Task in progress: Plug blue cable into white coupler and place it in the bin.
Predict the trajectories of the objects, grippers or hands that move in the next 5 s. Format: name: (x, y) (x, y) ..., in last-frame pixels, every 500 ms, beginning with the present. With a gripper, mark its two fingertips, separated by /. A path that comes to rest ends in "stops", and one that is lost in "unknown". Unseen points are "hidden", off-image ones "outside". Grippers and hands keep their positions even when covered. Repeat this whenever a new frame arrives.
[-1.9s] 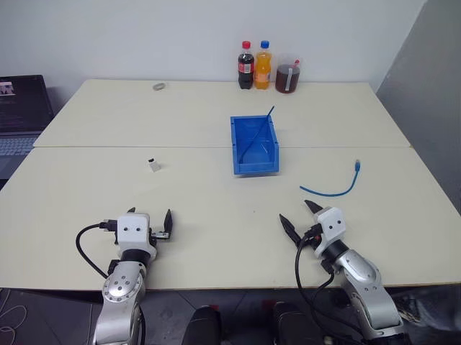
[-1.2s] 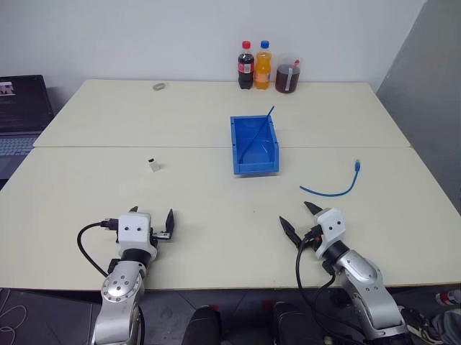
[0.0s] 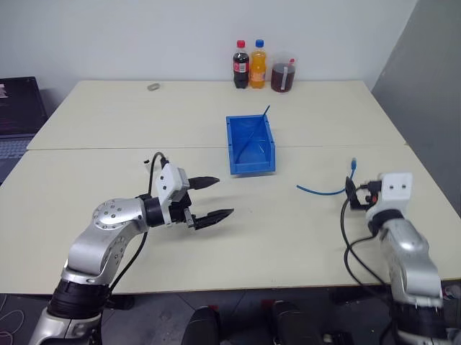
blue network cable: (336, 192) (336, 192) (348, 197) (335, 196) (277, 210) (259, 216) (256, 217) (258, 217) (260, 216) (277, 189) (299, 174)
small white coupler: (149, 166) (147, 167) (149, 166) (142, 169) (148, 166) (152, 164) (151, 163) (157, 163) (158, 162) (155, 162) (151, 164)
left gripper: (220, 180)/(234, 210) (236, 184)/(245, 216) (239, 183)/(248, 215) (208, 200)/(218, 229) (177, 217)/(189, 244) (180, 221)/(191, 250) (192, 221)/(200, 251) (206, 220)/(212, 242) (215, 220)/(219, 231) (232, 201)/(234, 206) (242, 191)/(244, 196)
right gripper: (346, 176)/(380, 175) (343, 172)/(371, 169) (351, 171)/(361, 168) (307, 182)/(309, 179) (235, 207)/(236, 203) (237, 226)/(237, 207) (258, 243)/(257, 209) (257, 238)/(263, 206) (257, 238)/(267, 207) (250, 234)/(263, 206) (240, 205)/(254, 190)

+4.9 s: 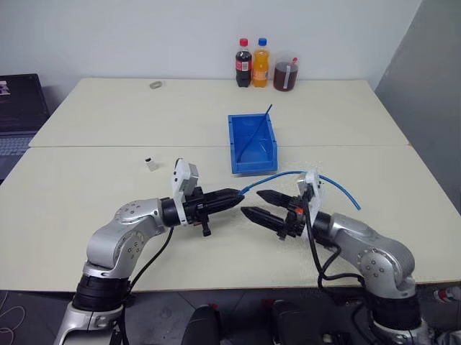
blue network cable: (298, 174) (300, 175) (303, 176) (302, 175) (301, 174) (301, 174) (301, 173) (301, 174) (312, 181) (323, 192) (301, 191)
small white coupler: (151, 165) (153, 164) (152, 164) (153, 164) (154, 163) (153, 163) hidden hidden (186, 173) (209, 208) (227, 230)
left gripper: (242, 191)/(244, 196) (241, 191)/(243, 197) (244, 194)/(247, 200) (204, 187)/(221, 192) (164, 180)/(195, 184) (145, 171)/(178, 172) (144, 167)/(171, 165) (147, 164)/(162, 161) (171, 168)/(181, 169) (213, 207)/(217, 215) (235, 230)/(234, 241)
right gripper: (241, 208)/(256, 192) (236, 193)/(246, 183) (243, 190)/(245, 187) (243, 190)/(245, 187) (243, 189)/(245, 186) (244, 189)/(246, 185) (245, 189)/(246, 185) (245, 189)/(247, 185) (253, 196)/(254, 191) (258, 210)/(260, 205) (241, 214)/(243, 208)

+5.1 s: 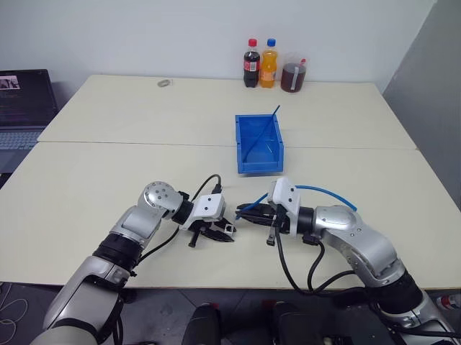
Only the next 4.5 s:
blue network cable: (292, 189) (281, 194) (276, 191) (271, 189) (267, 190) (269, 193) (273, 183) (273, 153) (274, 122) (267, 108)
small white coupler: (228, 230) (231, 227) (231, 228) (231, 228) (229, 230) (230, 233) (232, 222) (237, 194) (242, 166) (246, 157)
left gripper: (236, 230)/(235, 241) (238, 228)/(237, 239) (237, 228)/(237, 239) (237, 228)/(238, 239) (236, 230)/(236, 241) (235, 232)/(236, 243) (233, 222)/(236, 236) (227, 198)/(234, 217) (221, 174)/(233, 199) (219, 164)/(232, 192)
right gripper: (236, 213)/(237, 207) (229, 219)/(231, 213) (227, 222)/(229, 215) (225, 224)/(226, 218) (223, 227)/(224, 221) (224, 229)/(226, 223) (229, 214)/(231, 209) (236, 178)/(238, 173) (243, 142)/(246, 137) (254, 129)/(266, 117)

